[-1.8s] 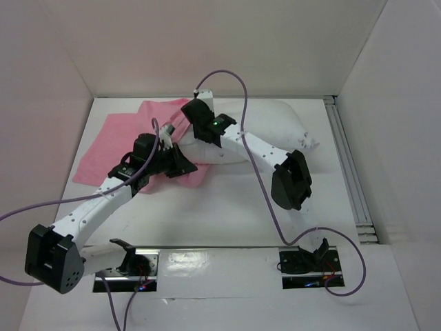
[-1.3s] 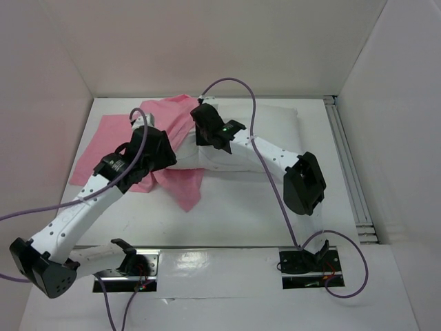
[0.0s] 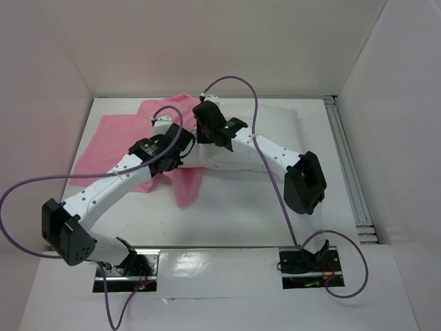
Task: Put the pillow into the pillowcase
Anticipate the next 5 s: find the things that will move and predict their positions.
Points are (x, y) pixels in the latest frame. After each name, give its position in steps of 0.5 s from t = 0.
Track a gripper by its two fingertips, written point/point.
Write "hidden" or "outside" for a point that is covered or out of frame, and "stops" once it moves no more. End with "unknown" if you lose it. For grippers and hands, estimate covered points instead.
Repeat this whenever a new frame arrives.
white pillow: (233, 137) (238, 128) (234, 130) (232, 129) (246, 135) (221, 149) (213, 150) (213, 150) (218, 142) (222, 145) (220, 163)
pink pillowcase: (138, 146) (150, 160) (150, 159) (155, 156) (159, 149) (143, 154) (135, 157) (132, 157) (148, 157) (161, 161) (158, 163)
robot's left gripper: (169, 160)/(169, 160) (204, 166)/(204, 166) (198, 160)/(198, 160) (206, 146)/(206, 146) (227, 122)/(227, 122) (209, 177)/(215, 177) (174, 128)/(194, 125) (154, 135)/(169, 134) (175, 134)/(175, 134) (242, 133)/(242, 133) (238, 132)/(238, 132)
robot's right gripper: (202, 136)/(202, 136) (208, 131)/(208, 131) (273, 99)/(295, 109) (285, 132)/(285, 132) (268, 118)/(268, 118) (252, 184)/(254, 184) (254, 151)/(277, 157) (264, 148)/(282, 158) (253, 154)/(253, 154) (256, 118)/(256, 118) (258, 163)/(258, 163)

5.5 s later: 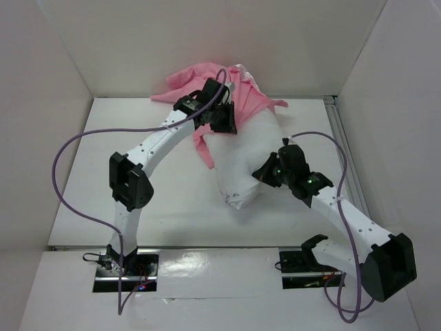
white pillow: (243, 142) (255, 146) (256, 149) (256, 154) (255, 157) (254, 157) (257, 148) (258, 125) (233, 130) (238, 158) (214, 182)
pink pillowcase: (219, 101) (216, 103) (217, 102) (216, 104) (215, 105) (215, 105) (213, 100) (199, 94) (169, 127) (162, 186) (142, 188)
robot's left gripper: (233, 132)/(237, 132) (175, 141)/(193, 135) (189, 166)/(204, 158) (192, 171)/(206, 162) (190, 170)/(205, 161) (182, 160)/(199, 153) (199, 156)/(199, 156) (229, 123)/(229, 123) (243, 136)/(243, 136) (239, 175)/(239, 175) (231, 190)/(245, 190)
robot's right gripper: (254, 174)/(255, 174) (259, 142)/(283, 148) (218, 152)/(243, 145) (232, 150)/(232, 150) (230, 145)/(230, 145) (231, 145)/(231, 145) (232, 146)/(232, 146) (242, 105)/(242, 105) (237, 100)/(237, 100) (230, 143)/(230, 143) (230, 180)/(235, 180)

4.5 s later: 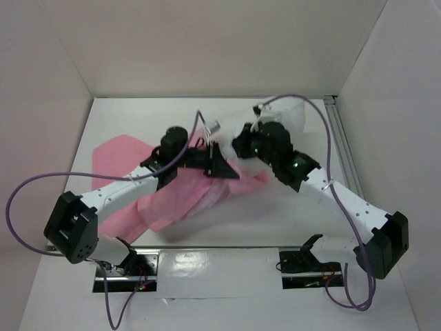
white pillow: (238, 158) (214, 182) (217, 181) (217, 180) (215, 172) (214, 165) (215, 169) (210, 168) (196, 169) (183, 171) (183, 166)
pink pillowcase: (163, 186) (142, 188) (150, 195) (148, 196) (152, 180) (165, 154) (186, 126) (191, 123) (194, 125) (198, 127) (199, 122)
robot's left gripper: (239, 175)/(239, 175) (231, 189)/(245, 190) (202, 137)/(222, 134) (182, 142)/(193, 141) (200, 130)/(200, 130) (241, 127)/(241, 127) (238, 137)/(243, 137) (209, 131)/(229, 131) (190, 158)/(210, 160) (172, 189)/(197, 192) (191, 178)/(191, 178)
robot's right gripper: (230, 143)/(230, 143) (229, 180)/(235, 180) (245, 138)/(270, 141) (281, 147)/(301, 157) (266, 159)/(268, 160) (245, 151)/(245, 151) (221, 193)/(233, 191) (254, 156)/(265, 159) (216, 180)/(227, 179) (221, 176)/(239, 175) (217, 179)/(235, 178)

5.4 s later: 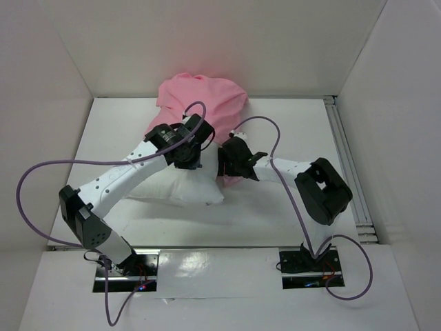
white pillow: (183, 156) (187, 152) (204, 166) (226, 176) (226, 176) (228, 179) (241, 168) (244, 167) (247, 167) (249, 165) (247, 157)
pink pillowcase: (201, 114) (203, 110) (246, 133) (271, 138) (271, 140) (272, 141) (238, 128) (231, 126) (229, 125) (227, 123) (222, 113)
robot's left gripper: (192, 165)/(192, 165) (194, 153)/(194, 153) (205, 153)/(205, 153) (223, 181)/(232, 182) (180, 138)/(199, 135) (190, 151)/(205, 148) (195, 166)/(214, 164) (157, 186)/(177, 178) (171, 183)/(191, 178) (177, 174)/(196, 171) (210, 163)/(210, 163)
robot's right gripper: (219, 171)/(235, 171) (225, 157)/(225, 157) (231, 190)/(231, 190) (241, 195)/(254, 193) (237, 179)/(252, 179) (280, 160)/(280, 160) (256, 120)/(274, 125) (205, 164)/(230, 155) (228, 165)/(228, 165) (233, 161)/(233, 161) (228, 148)/(228, 148)

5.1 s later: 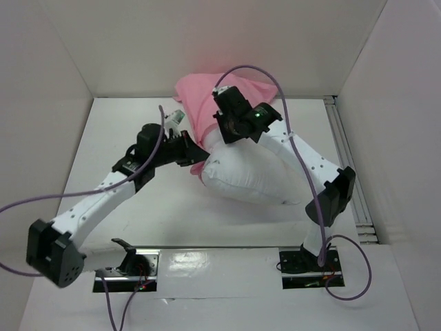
white pillow: (246, 155) (220, 129) (203, 130) (194, 153) (189, 167) (189, 170) (186, 166) (179, 155) (188, 150) (213, 141) (215, 142)
pink pillowcase: (220, 111) (189, 117) (168, 129) (155, 144) (146, 154) (145, 157) (147, 152) (153, 142) (174, 135) (196, 131) (197, 133)
robot's left gripper: (211, 156)/(211, 156) (215, 174)/(215, 174) (234, 151)/(234, 151) (224, 199)/(231, 199) (206, 164)/(219, 167) (195, 147)/(216, 150) (200, 146)/(200, 146) (229, 135)/(229, 135) (242, 144)/(242, 144) (248, 140)/(248, 140) (249, 142)/(249, 142)
robot's right gripper: (227, 137)/(227, 137) (221, 126)/(221, 126) (224, 128)/(224, 128) (211, 151)/(211, 151) (227, 157)/(249, 157) (257, 162)/(277, 170) (245, 168)/(254, 175) (216, 159)/(216, 159) (217, 164)/(217, 164) (242, 143)/(242, 143) (253, 150)/(253, 150)

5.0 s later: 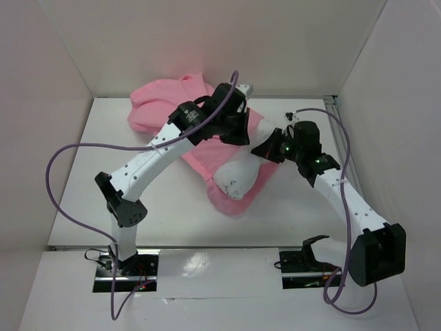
white pillow: (215, 142) (211, 141) (192, 153) (192, 153) (192, 153) (191, 153) (186, 128) (179, 132) (171, 150) (163, 167) (157, 168)
pink pillowcase: (196, 132) (198, 138) (170, 145) (167, 143) (167, 143) (167, 143) (170, 124) (163, 130) (152, 149) (142, 166) (137, 165)
robot's left gripper: (249, 142)/(249, 142) (266, 141)/(266, 141) (253, 160)/(261, 162) (168, 172)/(186, 166) (190, 215)/(208, 207) (203, 208)/(211, 205) (242, 147)/(242, 147) (239, 198)/(239, 198) (227, 167)/(242, 169) (216, 125)/(237, 124) (205, 135)/(205, 135)
robot's right gripper: (253, 150)/(253, 150) (241, 145)/(241, 145) (241, 162)/(241, 162) (250, 162)/(264, 168) (241, 179)/(256, 183) (233, 188)/(246, 192) (232, 123)/(232, 123) (219, 179)/(219, 179) (217, 180)/(229, 183) (240, 159)/(251, 163) (227, 149)/(227, 149)

